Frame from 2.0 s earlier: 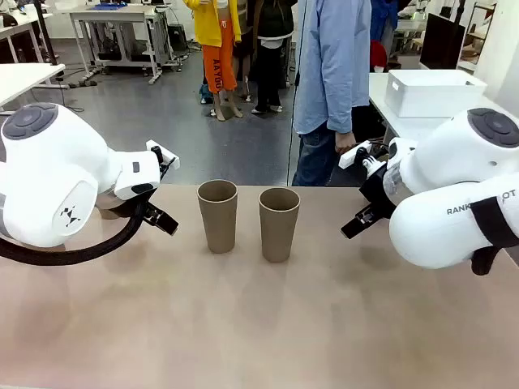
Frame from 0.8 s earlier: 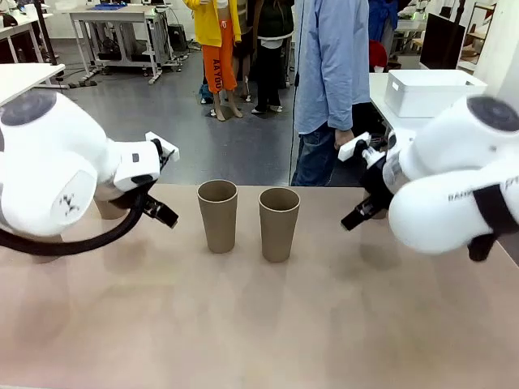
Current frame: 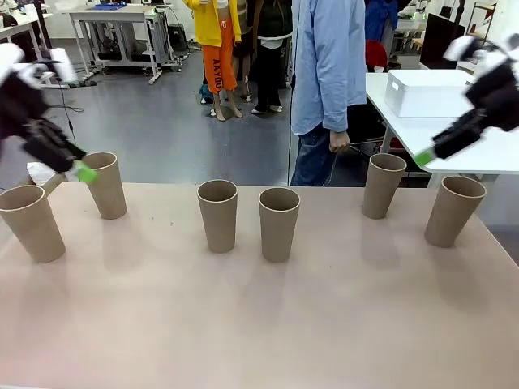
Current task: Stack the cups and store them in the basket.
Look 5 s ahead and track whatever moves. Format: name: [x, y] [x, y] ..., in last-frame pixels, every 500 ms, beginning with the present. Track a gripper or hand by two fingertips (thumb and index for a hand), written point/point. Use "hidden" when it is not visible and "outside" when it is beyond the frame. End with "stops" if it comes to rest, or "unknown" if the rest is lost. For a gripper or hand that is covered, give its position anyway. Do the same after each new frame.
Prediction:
hand on the left: [348, 148]/[343, 151] [351, 147]/[345, 150] [349, 146]/[344, 149] [346, 144]/[340, 147] [342, 142]/[336, 144] [308, 152]/[302, 154] [274, 163]/[268, 164] [225, 173]/[218, 174] [220, 171]/[215, 173] [217, 177]/[211, 179] [224, 177]/[218, 180]
hand on the right: outside outside outside outside outside outside [337, 146]/[341, 146] [319, 162]/[324, 164] [309, 173]/[314, 175] [315, 174]/[319, 176] [318, 175]/[321, 177]
robot's left gripper: [87, 180]/[81, 158] [13, 199]/[20, 170] [12, 185]/[16, 155] [11, 189]/[15, 159] stops
robot's right gripper: [438, 147]/[421, 164] [492, 161]/[488, 185] [501, 160]/[500, 187] stops

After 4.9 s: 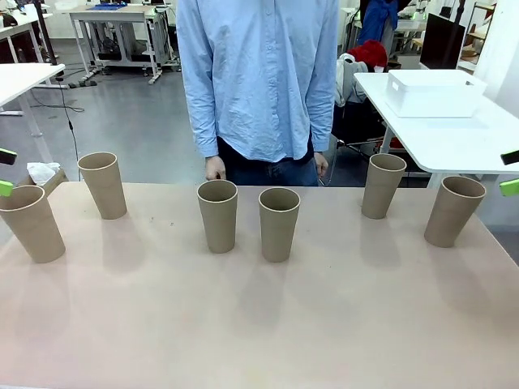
robot's left gripper: [10, 189]/[14, 159] [10, 189]/[14, 159] [11, 186]/[16, 157] [11, 160]/[22, 139] outside outside outside outside outside/[9, 207] outside/[17, 213] [1, 240]/[27, 217]
robot's right gripper: [502, 162]/[500, 189] [502, 162]/[500, 189] [498, 159]/[497, 184] [467, 134]/[470, 149] [480, 151]/[491, 166] [493, 157]/[503, 173] [490, 163]/[501, 178] [480, 181]/[492, 196] [468, 191]/[483, 209] [463, 200]/[480, 219] [459, 201]/[476, 220]

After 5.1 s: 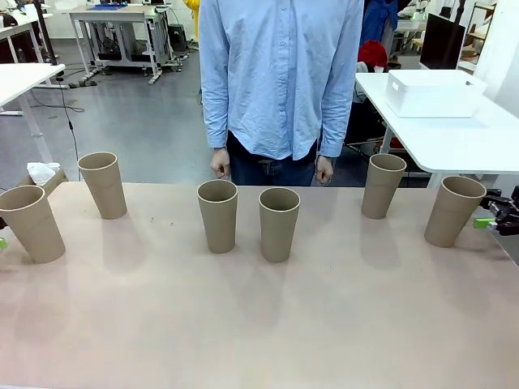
tan cup: [33, 224] [33, 224] [33, 224] [33, 224] [39, 224] [42, 225] [43, 225] [43, 226] [44, 226] [45, 220] [49, 191]
tan cup: [453, 211] [453, 211] [453, 211] [453, 211] [451, 211] [450, 212] [447, 213] [446, 213] [446, 213] [449, 209] [465, 186]
robot's left gripper: [5, 243]/[29, 219] [18, 240]/[39, 216] [27, 241]/[47, 217] [36, 241]/[56, 217] [43, 242]/[63, 218] [45, 245]/[67, 221] [46, 244]/[67, 221] [49, 242]/[67, 222] [53, 237]/[67, 221] [50, 240]/[68, 220] [60, 208]/[78, 185]
robot's right gripper: [458, 202]/[475, 222] [455, 205]/[472, 226] [454, 206]/[470, 226] [448, 205]/[464, 225] [436, 205]/[453, 225] [433, 207]/[450, 226] [428, 209]/[445, 229] [425, 210]/[440, 227] [425, 211]/[436, 223] [426, 209]/[440, 225] [443, 181]/[455, 200]

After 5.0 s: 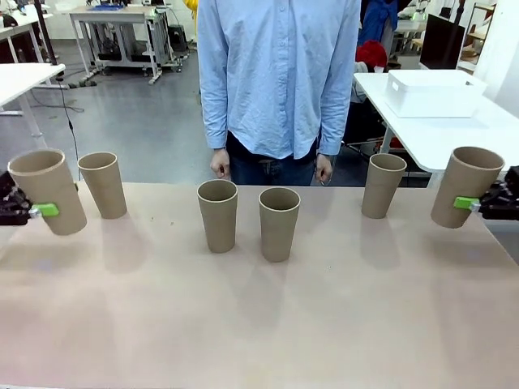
tan cup: [49, 191] [75, 190] [87, 216] stops
tan cup: [104, 186] [104, 186] [104, 186] [104, 186] [104, 186] [104, 186] [104, 186] [104, 186] [104, 186] [63, 71] [61, 91]
tan cup: [382, 186] [382, 186] [382, 186] [382, 186] [382, 186] [382, 186] [382, 186] [382, 186] [382, 186] [425, 92] [439, 109]
tan cup: [465, 186] [460, 198] [453, 203] [447, 206] [442, 213] stops
hand on the left: [227, 176]/[221, 177] [227, 177]/[221, 178] [227, 177]/[221, 178] [227, 177]/[221, 178] [226, 177]/[221, 178] [202, 173]/[195, 173] [142, 162]/[131, 161] [82, 151]/[68, 148] [123, 169]/[75, 161] [96, 57]/[52, 34] [96, 74]/[40, 55]
hand on the right: [316, 178]/[321, 181] [316, 180]/[321, 182] [315, 180]/[320, 182] [315, 179]/[320, 182] [315, 180]/[319, 182] [325, 174]/[336, 178] [350, 158]/[378, 166] [375, 141]/[421, 155] [362, 160]/[400, 177] [403, 67]/[445, 48] [415, 82]/[465, 62]
robot's left gripper: [60, 208]/[78, 185] [86, 215]/[105, 188] [94, 239]/[114, 211] stops
robot's right gripper: [443, 181]/[455, 200] [433, 195]/[444, 216] [424, 197]/[438, 218] [418, 201]/[434, 223] [412, 207]/[428, 230] stops

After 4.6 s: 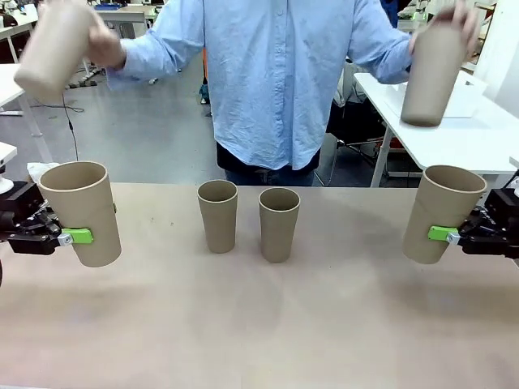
tan cup: [55, 49] [63, 102] [71, 155] [75, 187] stops
tan cup: [218, 216] [218, 216] [218, 216] [218, 216] [218, 216] [219, 205] [157, 135] [64, 73] [63, 133] [66, 160] [66, 160]
tan cup: [278, 224] [278, 224] [278, 224] [278, 224] [278, 224] [284, 210] [368, 140] [476, 89] [462, 150] [460, 165] [460, 165]
tan cup: [433, 74] [440, 118] [447, 163] [451, 190] stops
hand on the left: [91, 34]/[47, 8] [97, 84]/[38, 67] [104, 134]/[28, 125] [139, 167]/[70, 171] [216, 174]/[187, 198] [238, 168]/[229, 194] [181, 102]/[150, 107] [103, 43]/[27, 24] [101, 101]/[7, 85] [121, 121]/[56, 120] [172, 135]/[163, 139]
hand on the right: [411, 49]/[454, 23] [416, 90]/[468, 72] [421, 132]/[482, 121] [388, 161]/[440, 162] [298, 173]/[314, 189] [274, 169]/[280, 189] [351, 103]/[375, 107] [443, 51]/[502, 32] [435, 108]/[515, 99] [428, 129]/[483, 134] [380, 157]/[387, 159]

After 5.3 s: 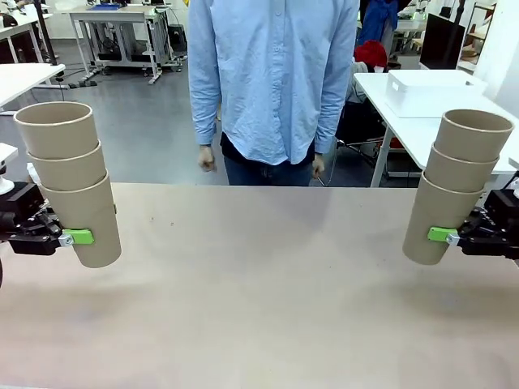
hand on the left: [214, 169]/[208, 170] [207, 172]/[201, 173] [213, 181]/[207, 181] [206, 175]/[199, 175] [211, 173]/[205, 174] [220, 176]/[214, 178] [260, 180]/[255, 183] [302, 169]/[296, 171] [351, 150]/[345, 153] [423, 117]/[421, 123] [454, 91]/[469, 97]
hand on the right: [314, 176]/[318, 177] [316, 173]/[320, 175] [325, 178]/[329, 178] [317, 178]/[322, 178] [309, 177]/[314, 178] [317, 161]/[321, 163] [323, 144]/[325, 146] outside outside outside outside

